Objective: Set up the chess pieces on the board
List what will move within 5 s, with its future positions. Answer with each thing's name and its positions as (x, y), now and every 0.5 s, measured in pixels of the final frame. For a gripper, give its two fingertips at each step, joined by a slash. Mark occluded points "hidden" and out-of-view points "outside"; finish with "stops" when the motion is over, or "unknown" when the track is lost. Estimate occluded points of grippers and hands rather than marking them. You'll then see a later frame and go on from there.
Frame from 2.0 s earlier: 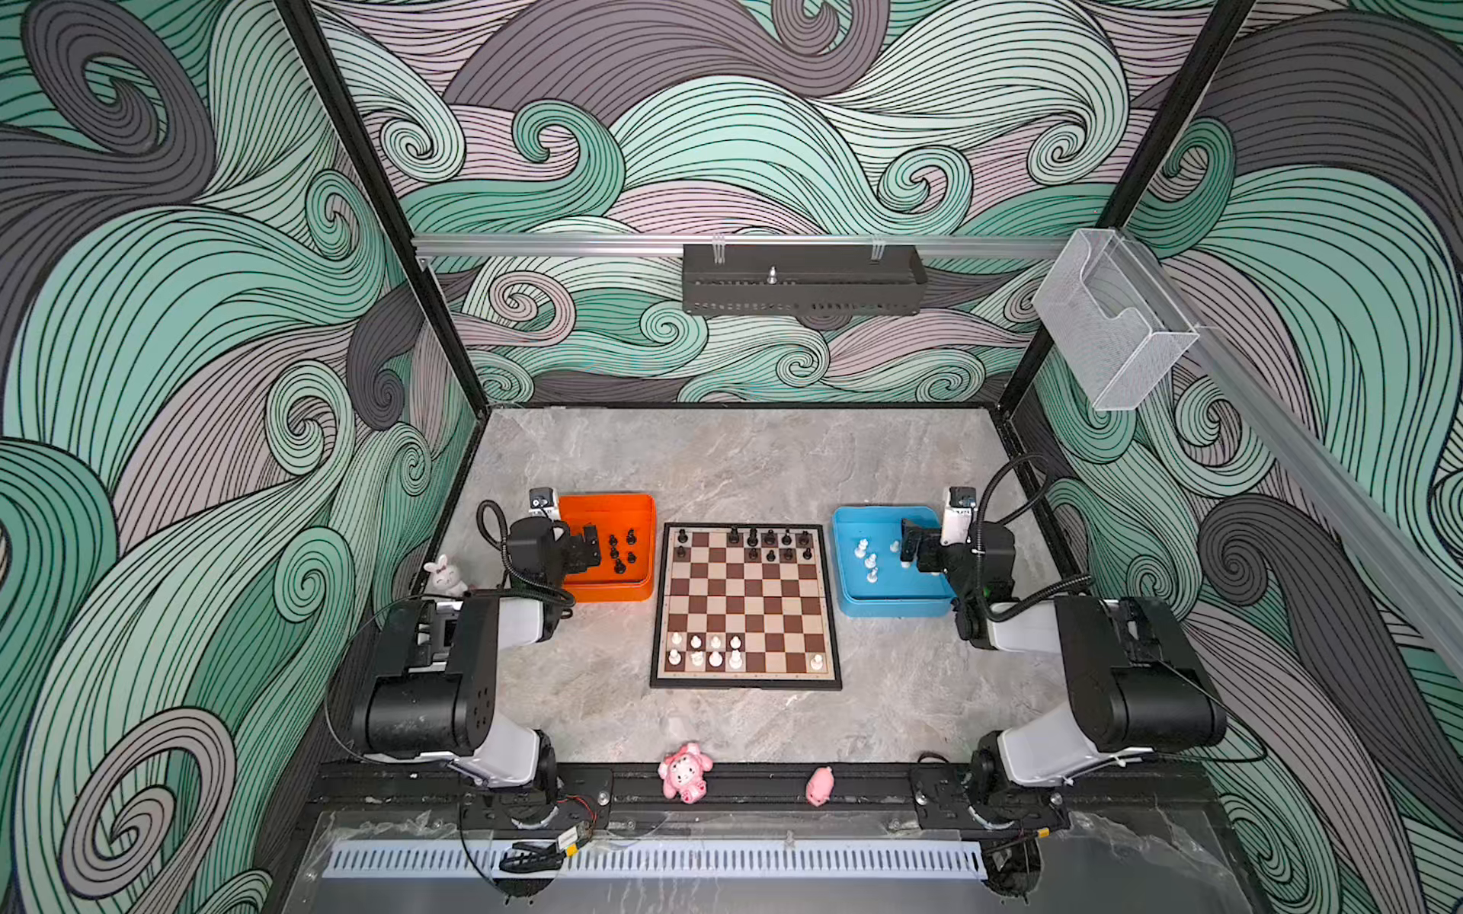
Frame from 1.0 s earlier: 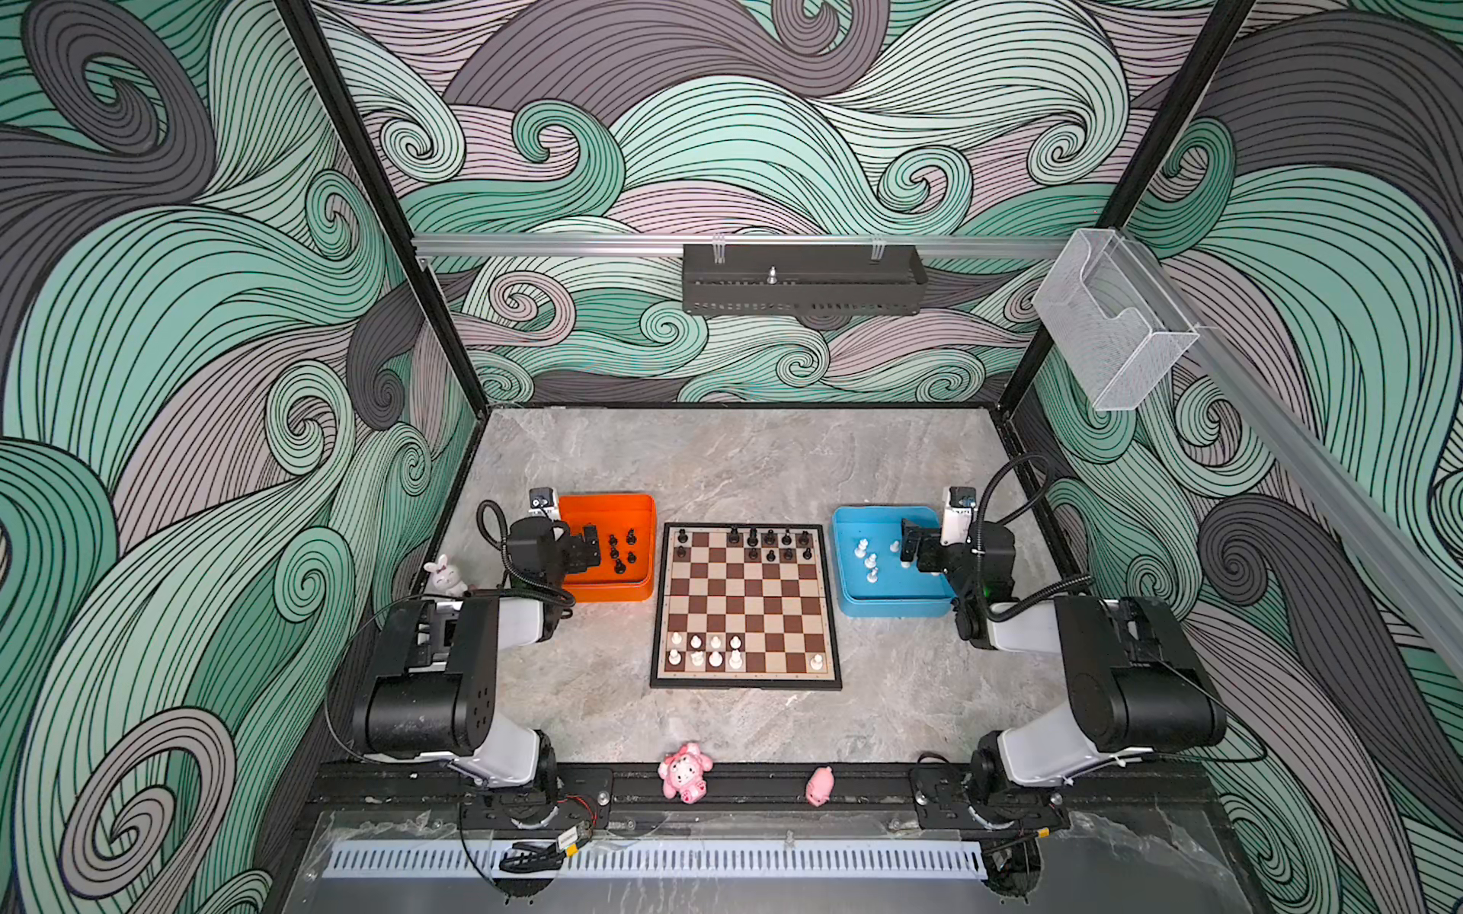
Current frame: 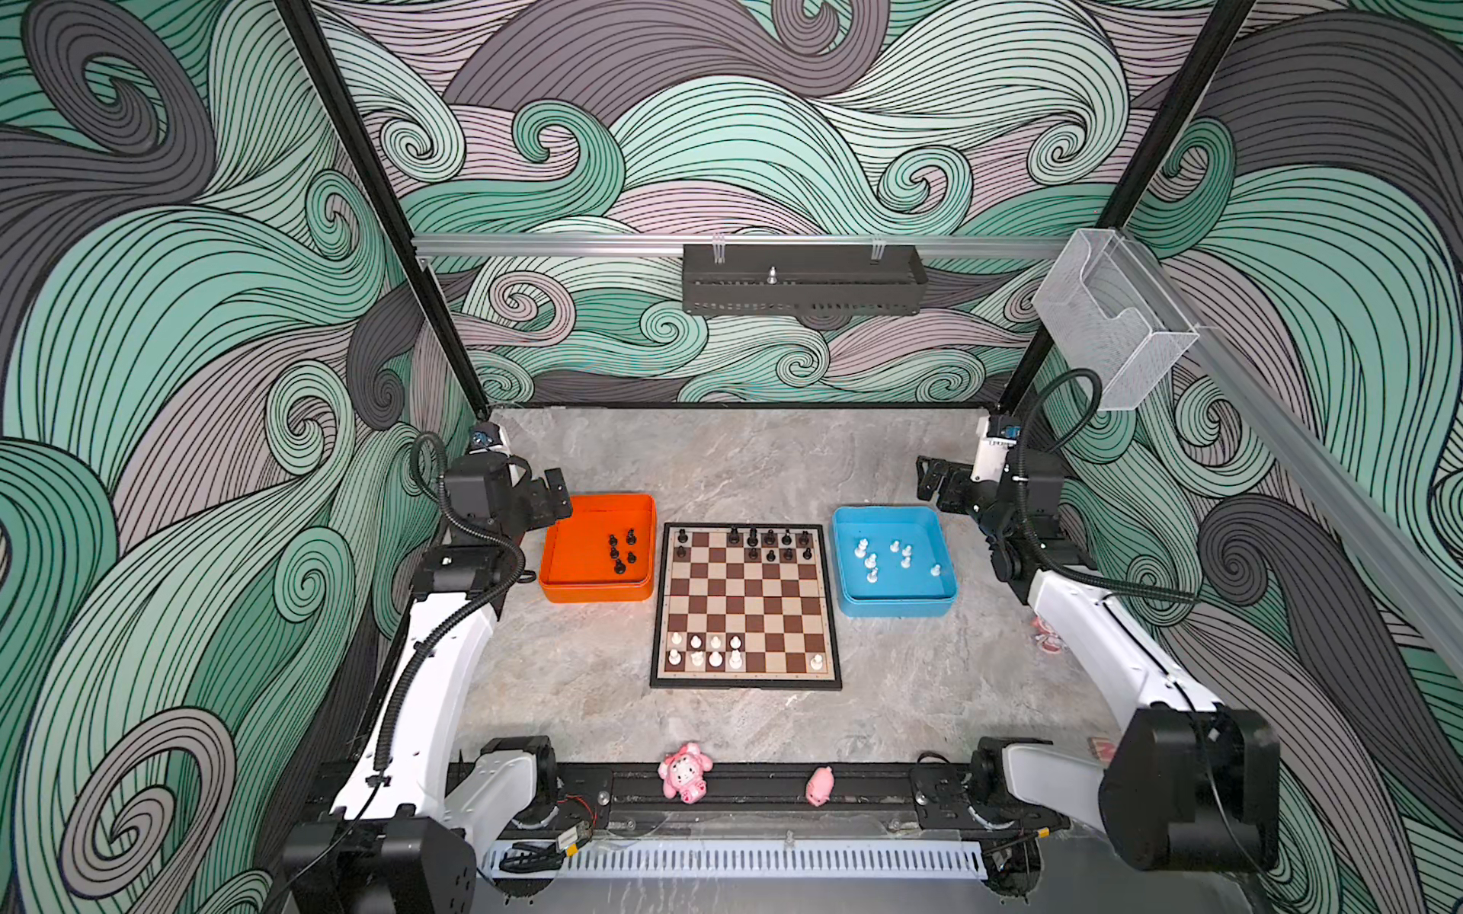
black chess bishop: (619, 564) (619, 564) (619, 564) (619, 564) (619, 564) (619, 564) (619, 564) (619, 564) (617, 562) hidden (716, 530)
robot's left gripper: (491, 491)/(554, 476) (526, 521)/(582, 507) (581, 557)/(623, 549) (601, 554)/(629, 549) (605, 559)/(628, 556) (610, 563)/(625, 562) (613, 563)/(624, 562) (614, 565)/(622, 565) (613, 559)/(620, 559) (632, 519)/(640, 520) (705, 518)/(713, 520)
robot's right gripper: (919, 459)/(974, 467) (880, 477)/(932, 481) (871, 491)/(922, 494) (873, 502)/(924, 505) stops

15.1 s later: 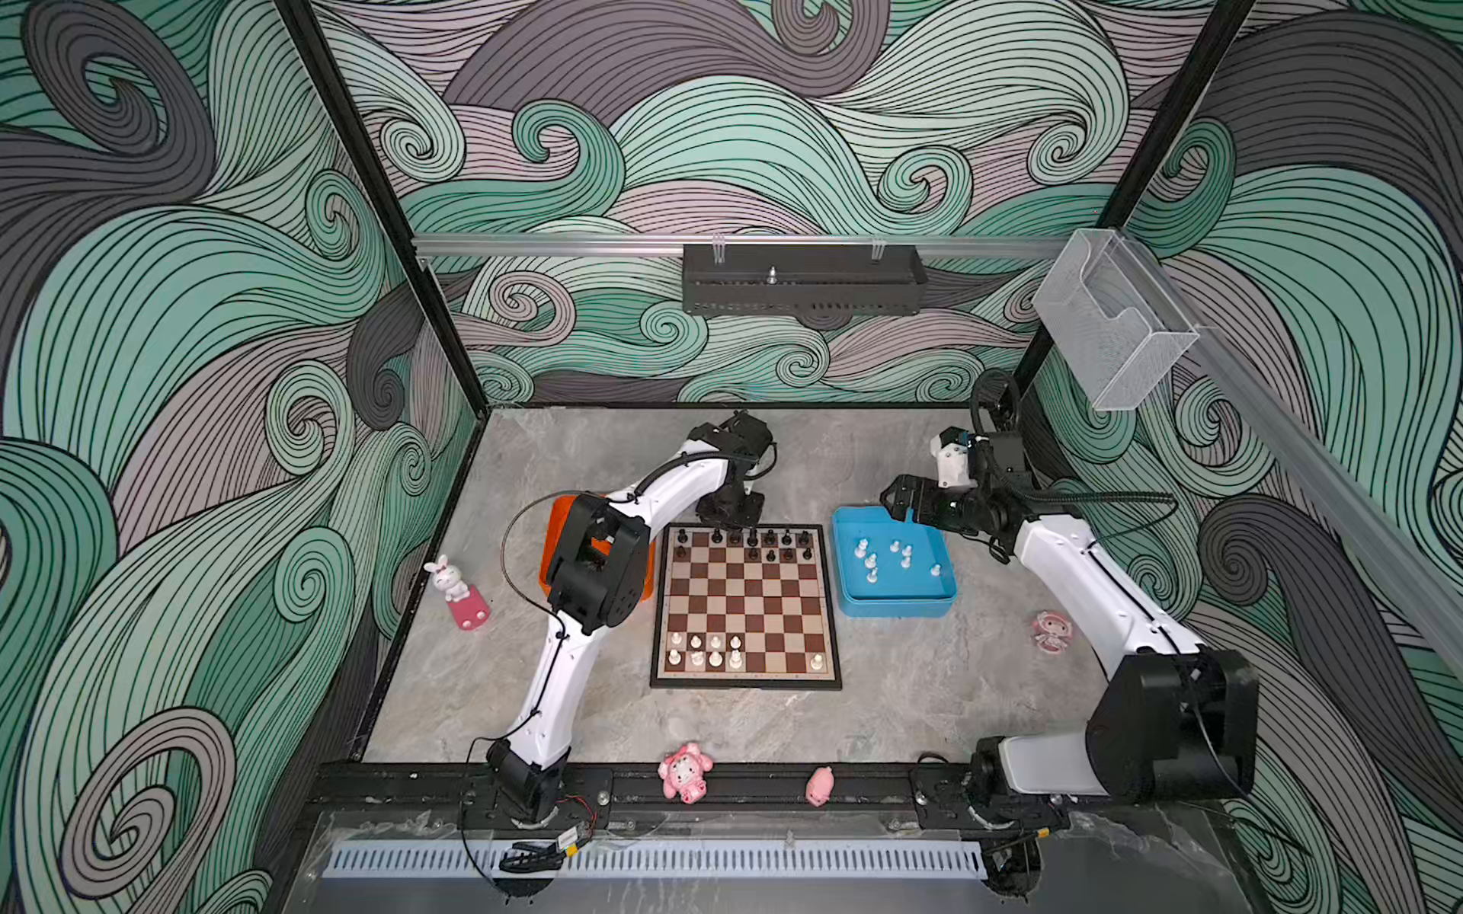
robot's left gripper: (734, 531)/(740, 532) (731, 530)/(744, 533) (730, 528)/(743, 531) (706, 505)/(739, 512) (605, 515)/(650, 511) (597, 527)/(641, 520) stops
robot's right gripper: (883, 497)/(932, 508) (882, 498)/(931, 509) (881, 498)/(930, 509) (880, 500)/(927, 512) (864, 529)/(903, 537) (864, 544)/(891, 548) (868, 553)/(884, 554) stops

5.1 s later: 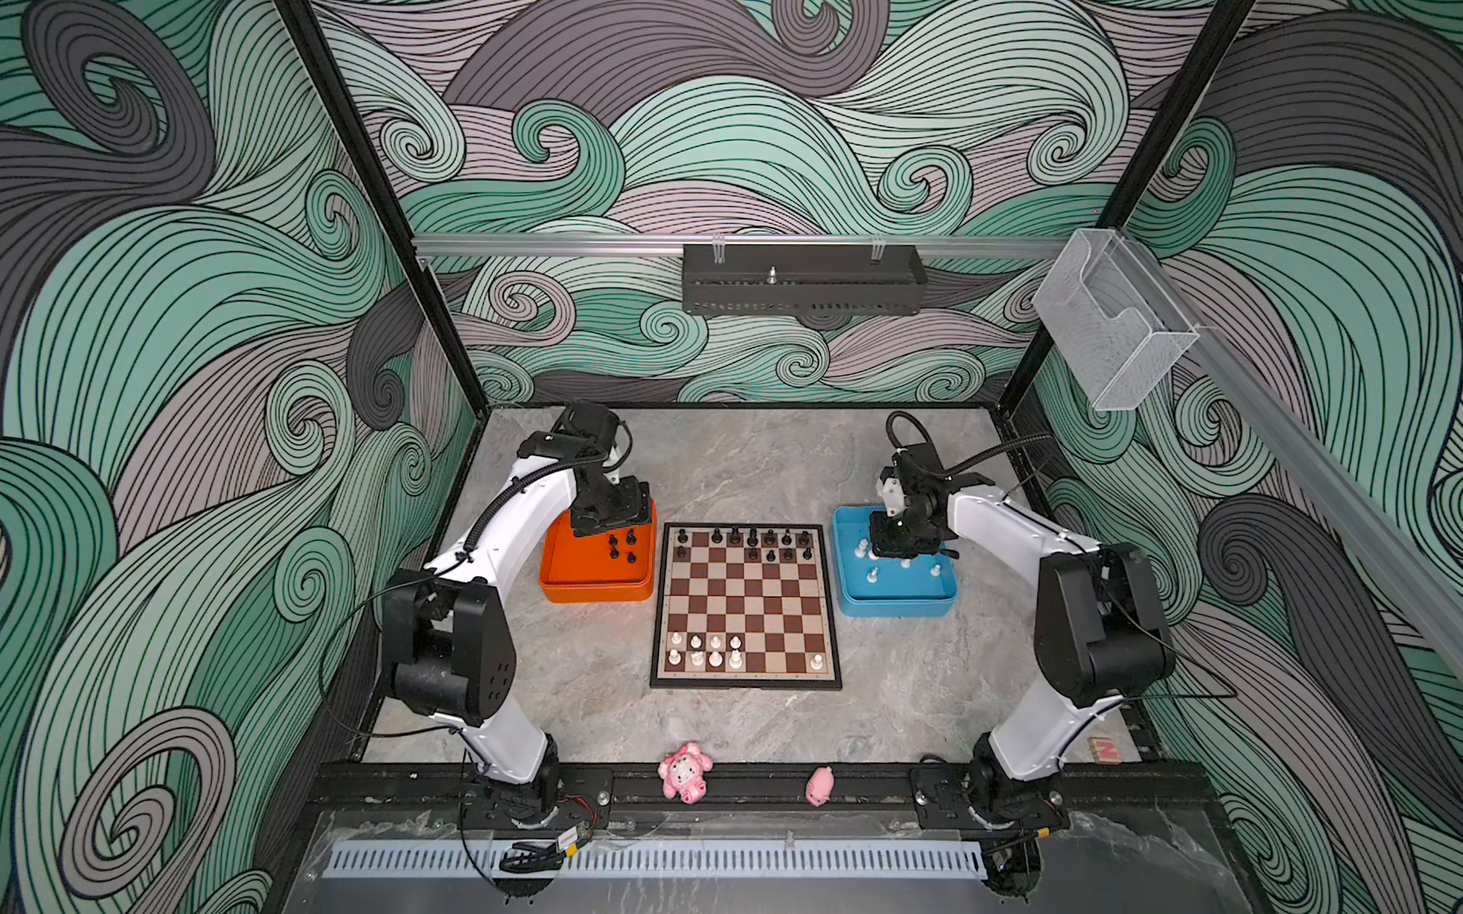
white chess bishop: (873, 555) hidden hidden hidden hidden hidden hidden hidden hidden hidden (775, 663)
robot's right gripper: (875, 549)/(880, 550) (876, 549)/(881, 549) (820, 596)/(824, 594) (786, 628)/(791, 625) (777, 647)/(781, 644) (777, 658)/(782, 655) (777, 660)/(781, 657) (775, 659)/(779, 656) (771, 661)/(779, 655) (767, 661)/(785, 647) (782, 565)/(835, 549)

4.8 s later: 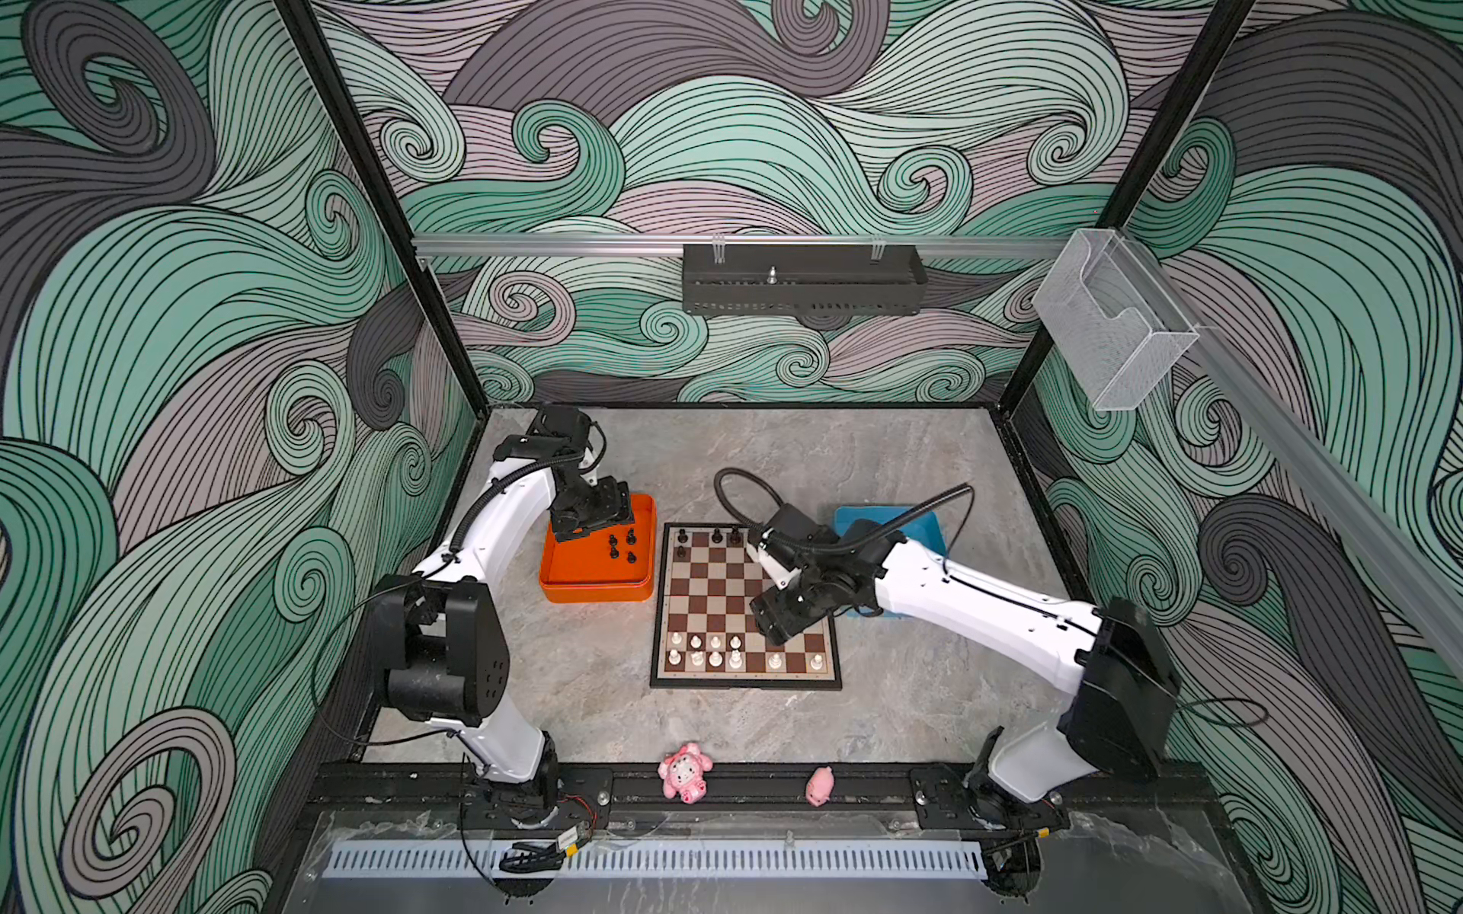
robot's left gripper: (590, 532)/(632, 519) (606, 497)/(656, 489) (653, 499)/(704, 505) (648, 501)/(700, 507) (648, 503)/(700, 508) (647, 507)/(699, 511) (647, 507)/(699, 512) (647, 508)/(699, 513) (641, 511)/(693, 512) (603, 511)/(654, 500) (577, 519)/(629, 502)
robot's right gripper: (760, 628)/(799, 604) (848, 511)/(903, 511) (859, 520)/(901, 522) (857, 524)/(883, 525) (856, 536)/(878, 537) (854, 541)/(872, 542) (855, 546)/(870, 547) (858, 547)/(865, 548) (865, 546)/(871, 546) (840, 538)/(846, 537) (768, 614)/(774, 611)

